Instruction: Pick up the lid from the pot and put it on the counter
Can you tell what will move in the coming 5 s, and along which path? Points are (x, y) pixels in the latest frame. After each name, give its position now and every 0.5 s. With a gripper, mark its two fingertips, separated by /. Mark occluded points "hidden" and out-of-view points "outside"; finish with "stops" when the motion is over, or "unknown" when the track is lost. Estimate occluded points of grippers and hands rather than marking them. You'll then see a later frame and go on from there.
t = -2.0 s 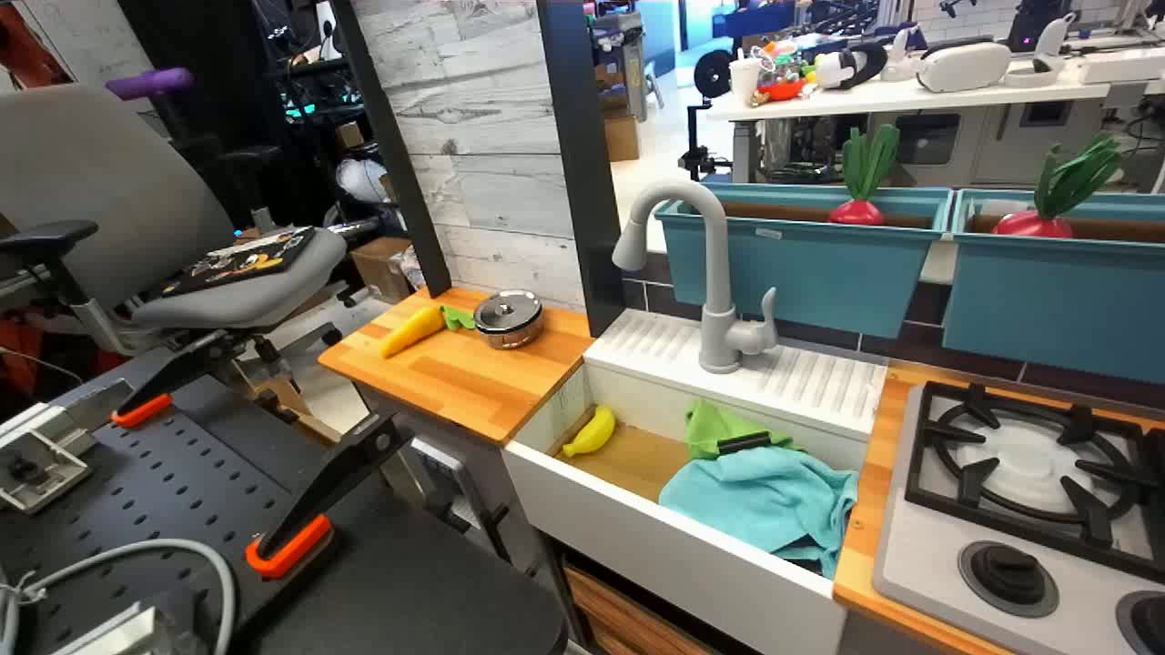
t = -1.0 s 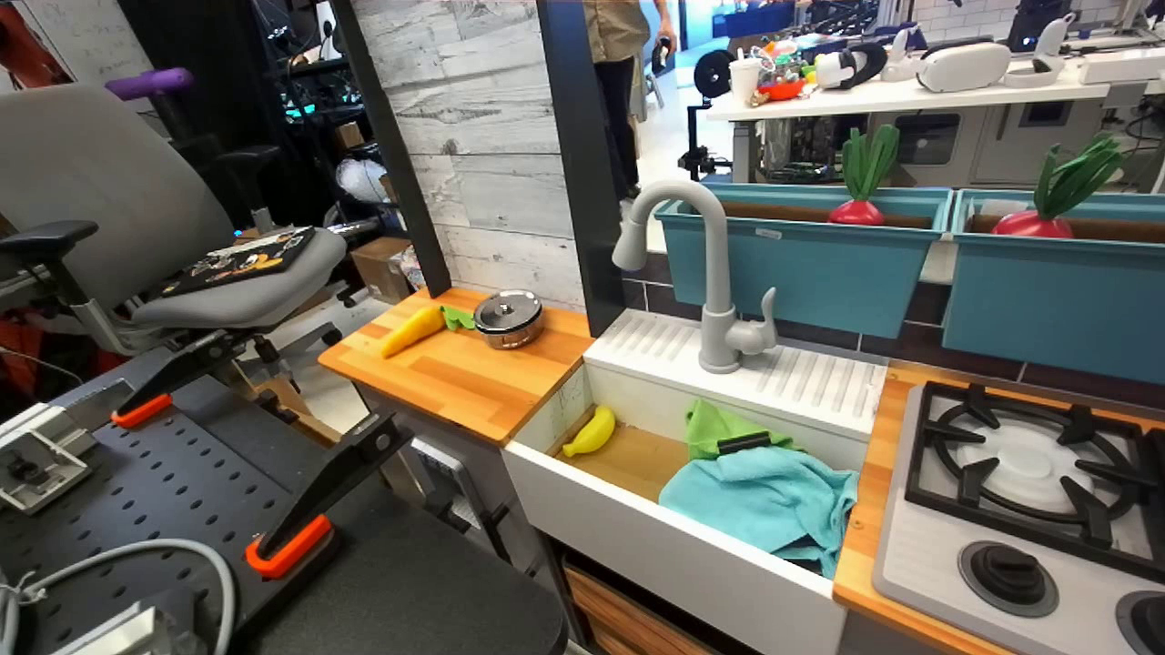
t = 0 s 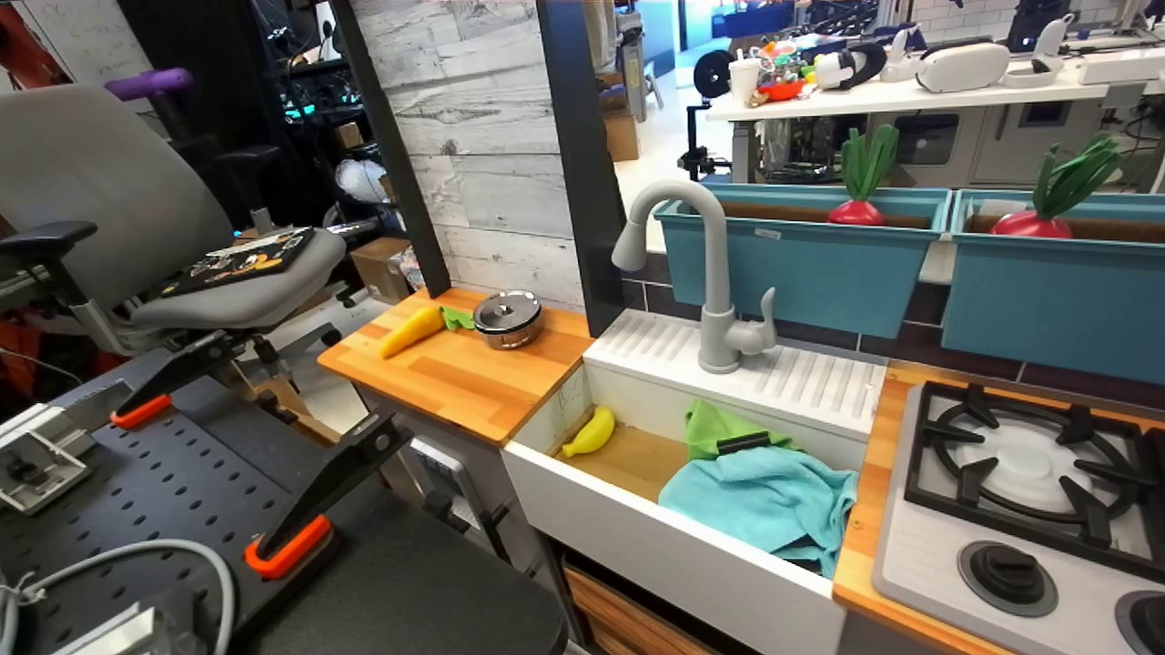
gripper: outside (429, 119)/(372, 131) (449, 189)/(391, 191) (459, 194)/(400, 197) (460, 200)/(402, 202) (475, 247)/(417, 246) (493, 284)/(437, 281) (517, 292)/(464, 288) (528, 306)/(478, 301) (513, 318)/(493, 317) (504, 318)/(503, 318)

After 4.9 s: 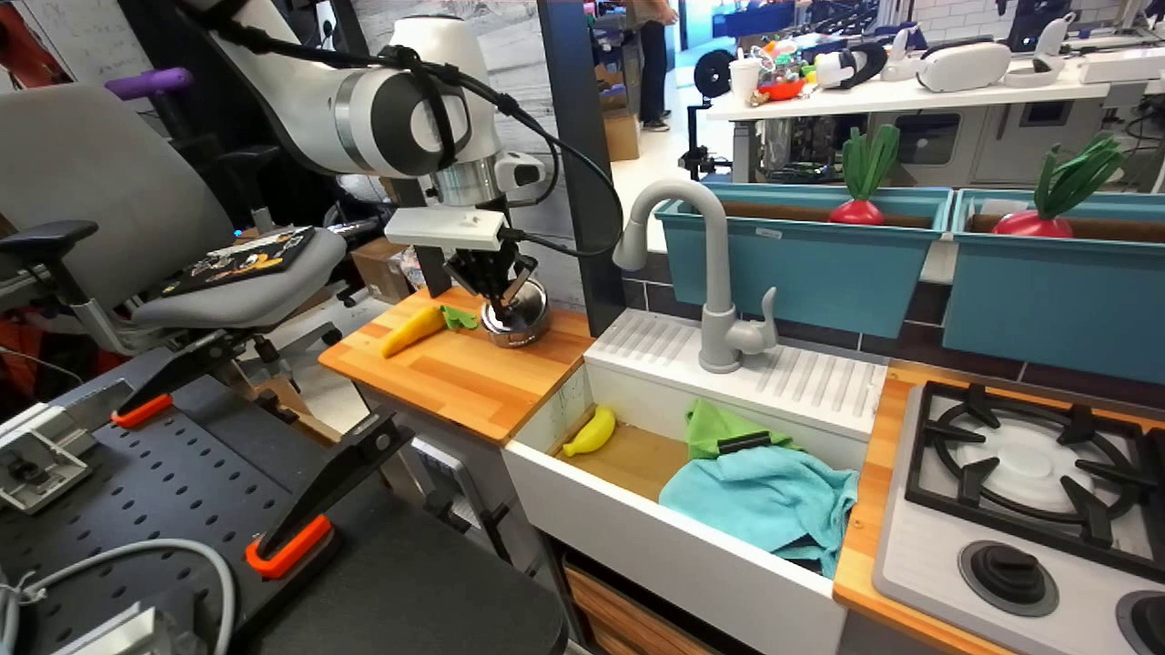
round metal lid: (512, 306) (521, 304) (524, 306) (523, 307) (520, 307) (518, 307) (510, 301) (487, 297) (449, 331) (441, 357) (453, 359)
gripper: (504, 318)/(503, 318) (512, 317)/(497, 315) (527, 308)/(483, 305) (535, 298)/(482, 294) (528, 301)/(496, 298) (521, 303)/(510, 302) (517, 303)/(506, 302) (495, 287)/(483, 287) (453, 328)/(441, 329) (444, 354)/(431, 356) (460, 353)/(448, 355)

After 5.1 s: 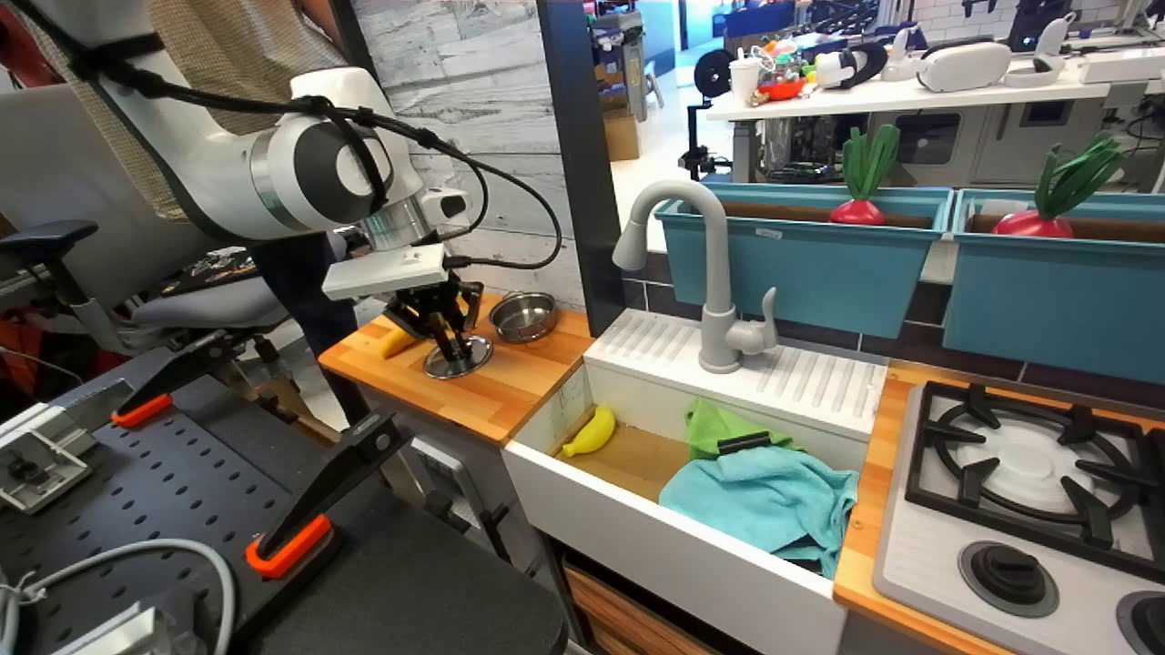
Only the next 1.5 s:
gripper: (467, 351)/(451, 353) (485, 342)/(439, 351) (487, 326)/(430, 336) (467, 287)/(408, 297)

